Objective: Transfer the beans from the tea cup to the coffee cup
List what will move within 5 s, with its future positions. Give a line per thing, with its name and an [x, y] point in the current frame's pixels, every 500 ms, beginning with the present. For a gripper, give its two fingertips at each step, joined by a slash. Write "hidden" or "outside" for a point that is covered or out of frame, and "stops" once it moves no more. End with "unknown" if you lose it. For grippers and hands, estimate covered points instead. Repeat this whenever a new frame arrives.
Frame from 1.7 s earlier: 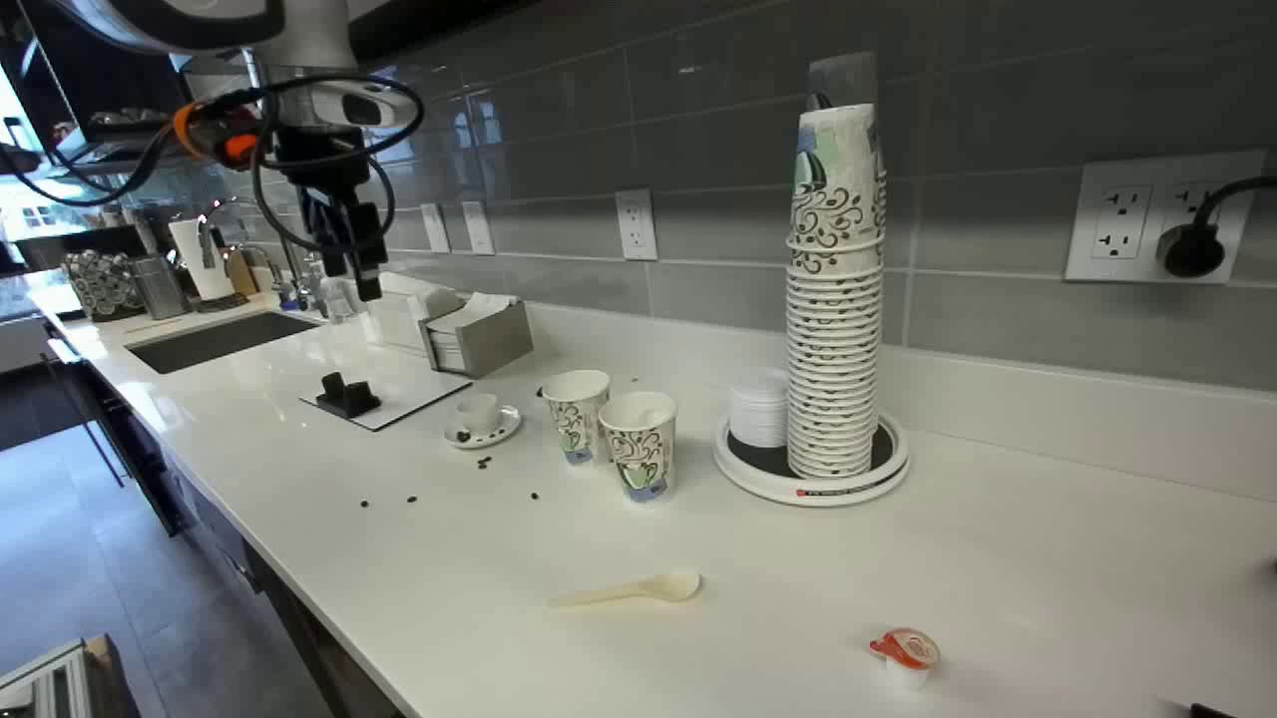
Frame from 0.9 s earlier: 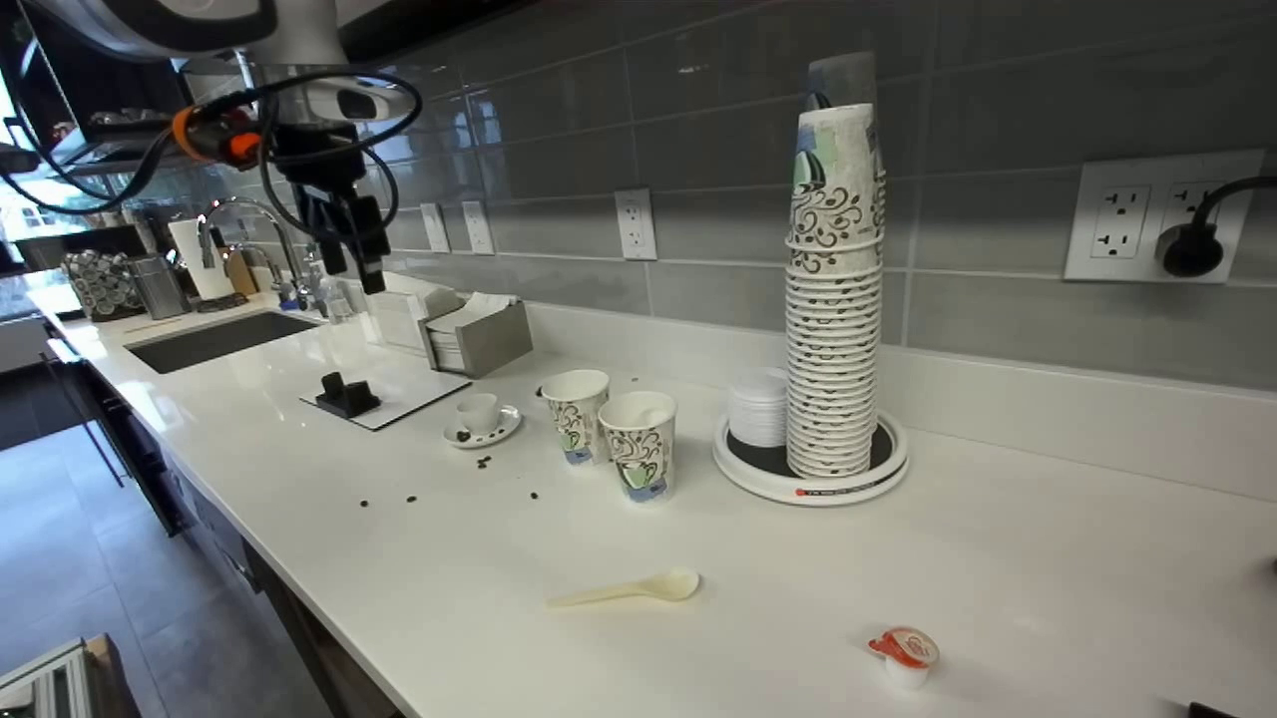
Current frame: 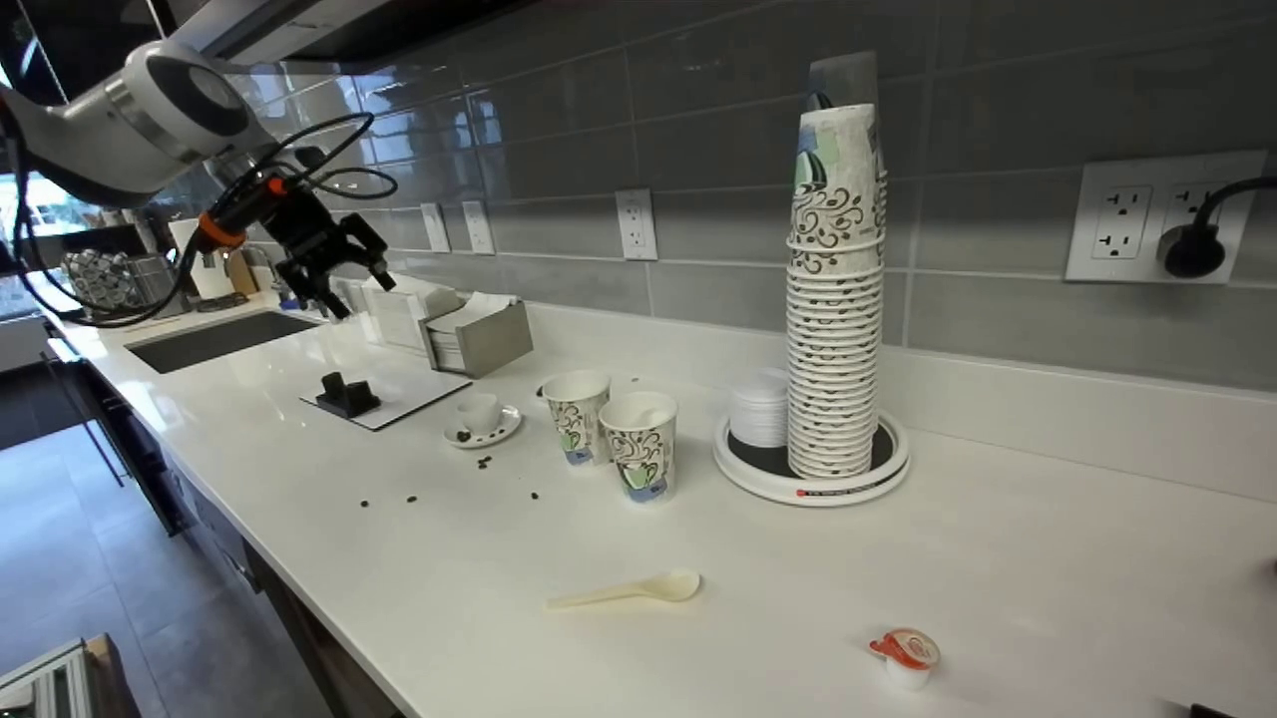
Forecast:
gripper: [392, 288]/[350, 314] [420, 330]/[377, 361] [429, 336]/[386, 367] [440, 335]/[399, 371] [457, 357]/[414, 392] [470, 373]/[445, 391] [474, 389]/[462, 397] [482, 396]/[470, 403] [487, 395]/[474, 403] [486, 406]/[477, 411] [484, 407]/[478, 410]

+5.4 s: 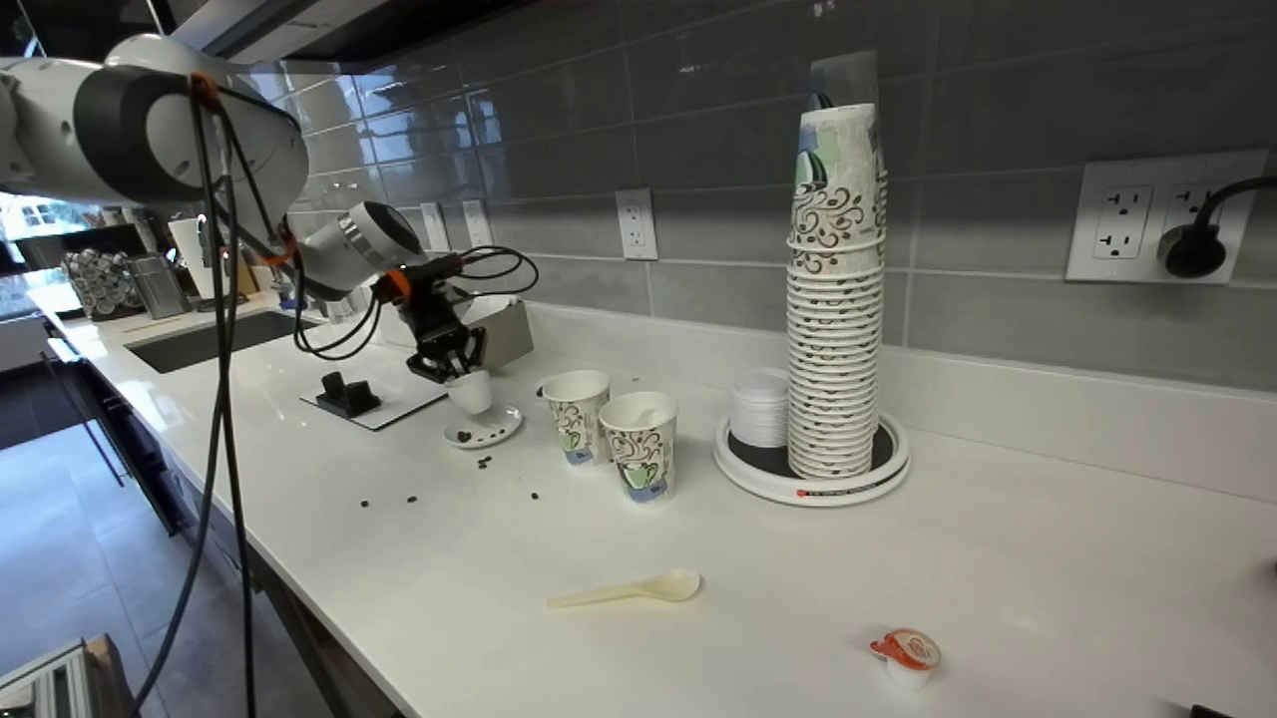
small white tea cup: [469, 391] [491, 376] [498, 372] [502, 372] [506, 367] [522, 347] [551, 346] stops
gripper: [477, 390]/[471, 393] [492, 369]/[485, 371] [507, 370]/[500, 371] [512, 374]/[505, 376] [508, 354]/[501, 356] [526, 326]/[519, 329] [563, 331]/[556, 333] [571, 320]/[564, 322] stops

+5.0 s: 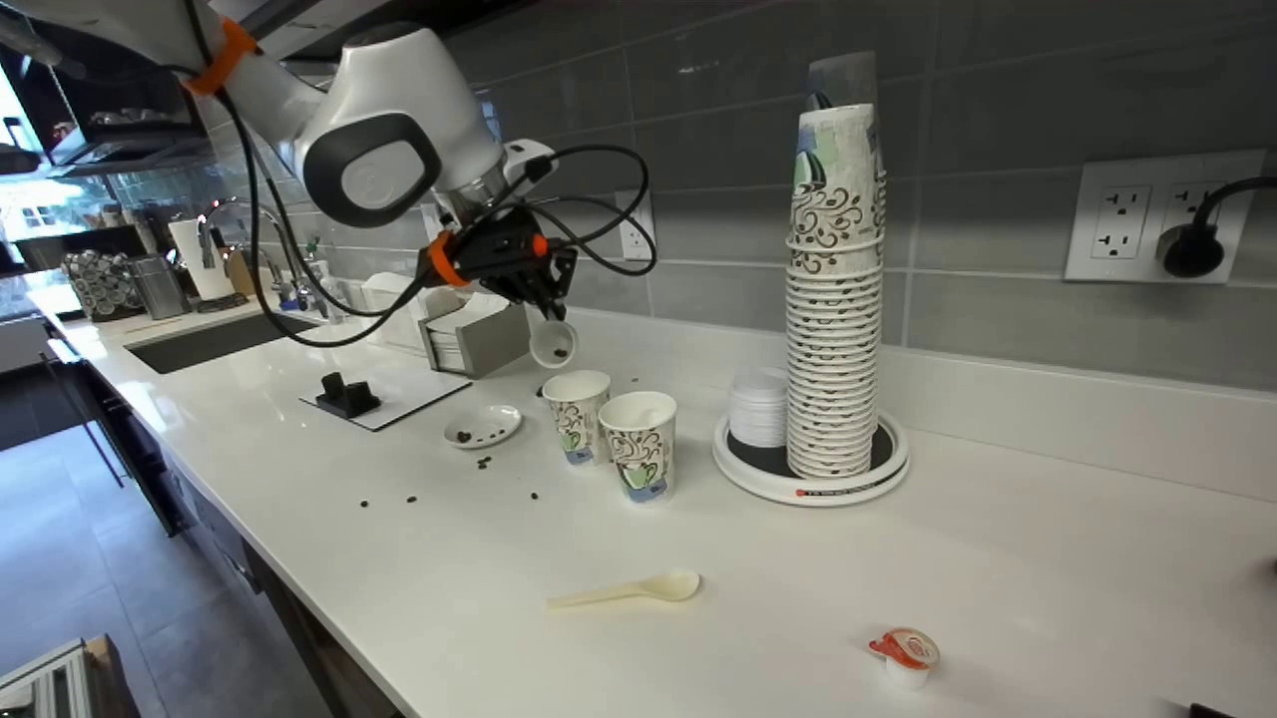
small white tea cup: [553, 341] [565, 326] [573, 328] [569, 324] hidden hidden hidden hidden [571, 307] [537, 311] [477, 305]
gripper: [562, 317]/[555, 318] [565, 301]/[558, 302] [586, 303]/[579, 303] [577, 301]/[569, 300] [582, 290]/[574, 288] [599, 280]/[592, 278] [603, 270]/[595, 267] [598, 275]/[590, 272] [575, 279]/[567, 279] [539, 283]/[532, 286] [470, 282]/[464, 287]

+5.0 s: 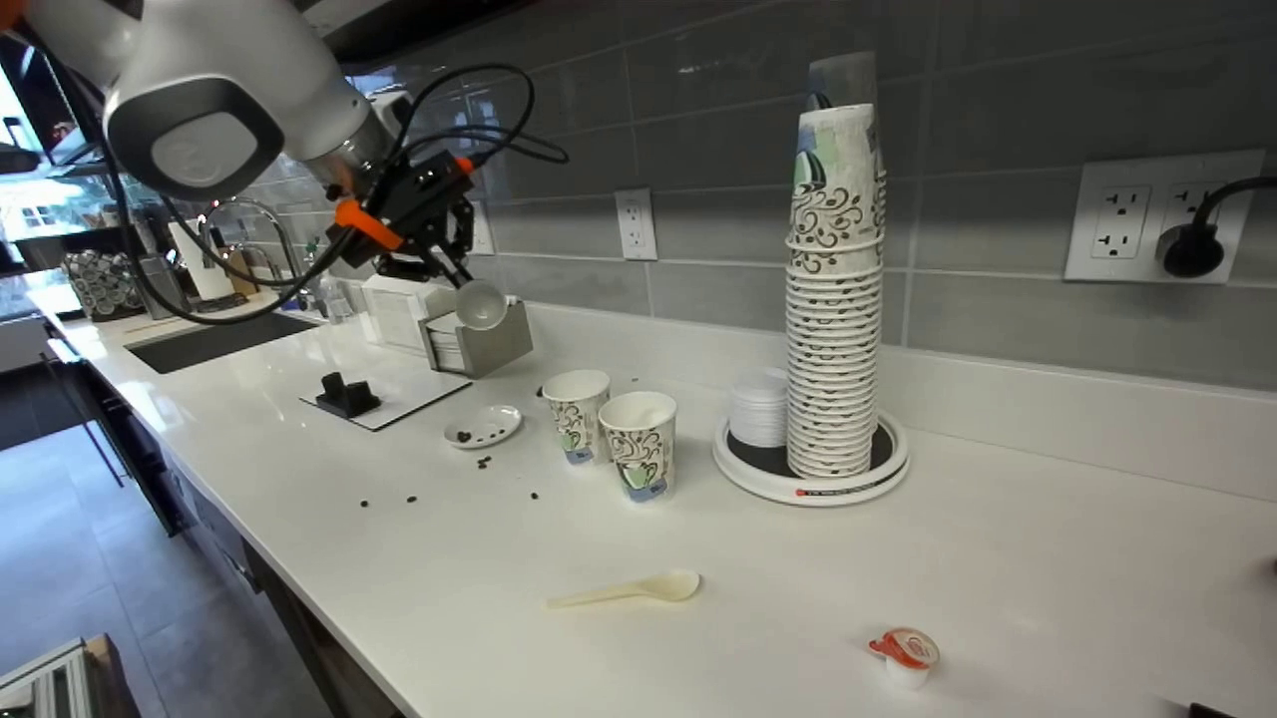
small white tea cup: [477, 305] [454, 322] [443, 335] [441, 339] [422, 341] [408, 321] [413, 336] [443, 354] [473, 373] [487, 388] [487, 403]
gripper: [470, 282]/[464, 287] [441, 306]/[436, 312] [429, 324]/[425, 329] [430, 324]/[425, 330] [410, 337]/[405, 343] [394, 321]/[389, 325] [401, 340]/[396, 343] [421, 381]/[416, 384] [460, 377]/[456, 379] [476, 389]/[472, 391] [476, 403]/[472, 405]

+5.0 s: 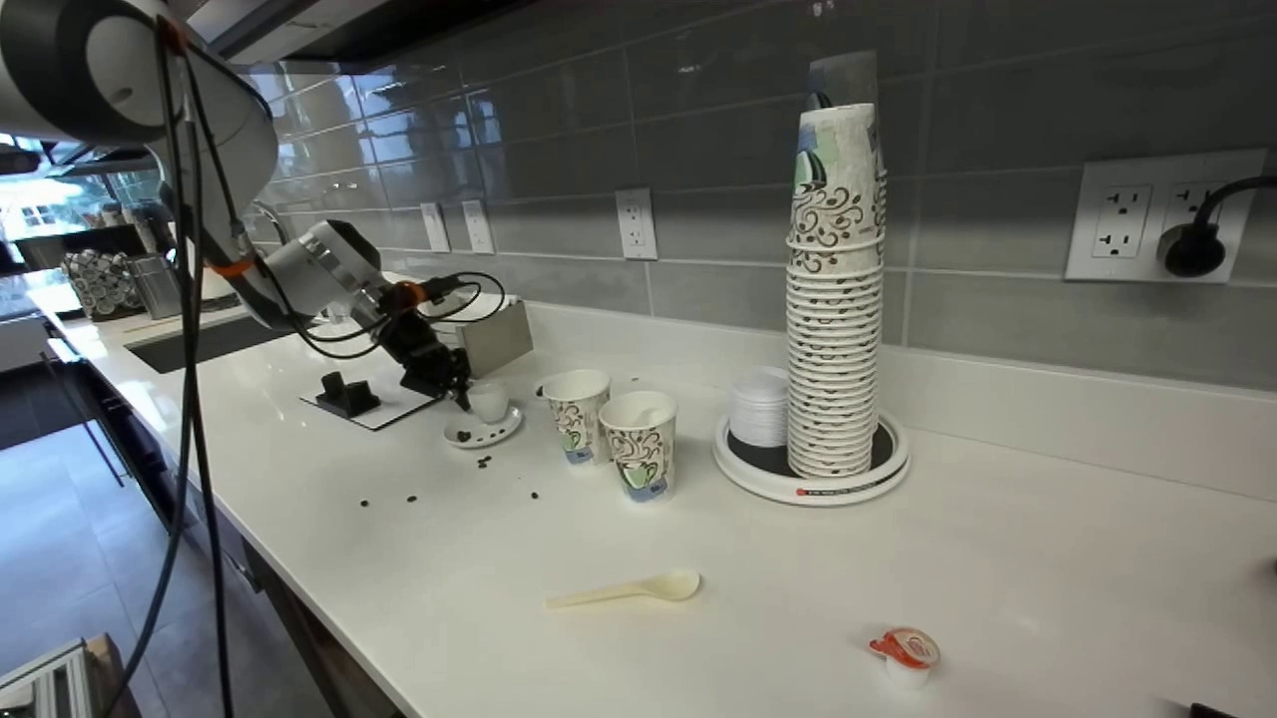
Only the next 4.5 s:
gripper: [476, 403]/[472, 405] [476, 411]/[472, 414] [474, 411]/[469, 413] [467, 414]/[463, 416] [466, 411]/[462, 414] [472, 410]/[453, 421] [468, 372]/[433, 394] [454, 357]/[412, 375] [460, 336]/[404, 359] [401, 363]/[303, 375]

